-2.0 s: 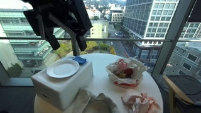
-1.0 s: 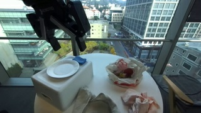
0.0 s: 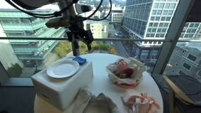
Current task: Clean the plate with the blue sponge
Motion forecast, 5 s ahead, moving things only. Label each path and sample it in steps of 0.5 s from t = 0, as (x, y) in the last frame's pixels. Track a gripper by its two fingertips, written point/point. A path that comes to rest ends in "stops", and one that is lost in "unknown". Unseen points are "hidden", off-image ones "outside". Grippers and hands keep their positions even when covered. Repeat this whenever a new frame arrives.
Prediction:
gripper: (90, 50)/(78, 49) (84, 53)/(72, 53) (82, 51)/(71, 52) (82, 52)/(70, 53) (86, 50)/(75, 50) (86, 56)/(76, 55) (90, 58)/(81, 56) (88, 60)/(80, 57) (86, 59)/(78, 56) (83, 54)/(73, 54) (86, 55)/(75, 58)

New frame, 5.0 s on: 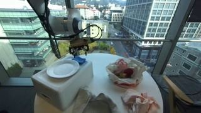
blue sponge: (79, 60) (79, 60) (79, 60) (79, 60) (79, 60) (79, 60) (79, 59) (79, 57) (79, 55) (78, 53) (73, 61)
gripper: (86, 55)/(75, 58) (84, 59)/(75, 63) (85, 58)/(78, 63) (85, 57)/(80, 63) (85, 59)/(80, 65) (85, 59)/(81, 65) (85, 60)/(82, 64) (85, 58)/(83, 60) (88, 56)/(87, 57) (83, 53)/(82, 53) (76, 61)/(74, 61)

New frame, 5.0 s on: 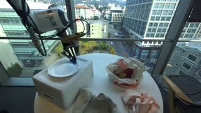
blue sponge: (73, 61) (68, 64) (70, 67) (70, 67) (70, 67) (70, 67) (70, 67) (70, 67) (70, 67) (66, 66) (62, 67)
gripper: (76, 61)/(74, 61) (70, 65)/(68, 65) (74, 63)/(65, 66) (76, 62)/(64, 65) (78, 62)/(67, 65) (76, 64)/(65, 66) (74, 67)/(67, 67) (72, 66)/(68, 66) (71, 66)/(70, 66) (66, 66)/(65, 66) (61, 66)/(60, 66)

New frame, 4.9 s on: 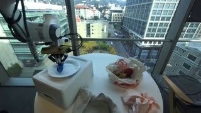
blue sponge: (60, 67) (72, 67) (73, 66) (61, 68) (71, 68) (74, 67) (71, 67) (70, 67) (73, 67) (75, 67) (75, 67)
gripper: (61, 66)/(60, 66) (74, 65)/(73, 65) (74, 65)/(73, 66) (61, 66)/(60, 66) (74, 66)/(73, 67) (71, 67)/(70, 67) (60, 67)/(59, 67) (74, 66)/(73, 66) (74, 66)/(73, 66) (80, 64)/(72, 65) (81, 55)/(70, 56)

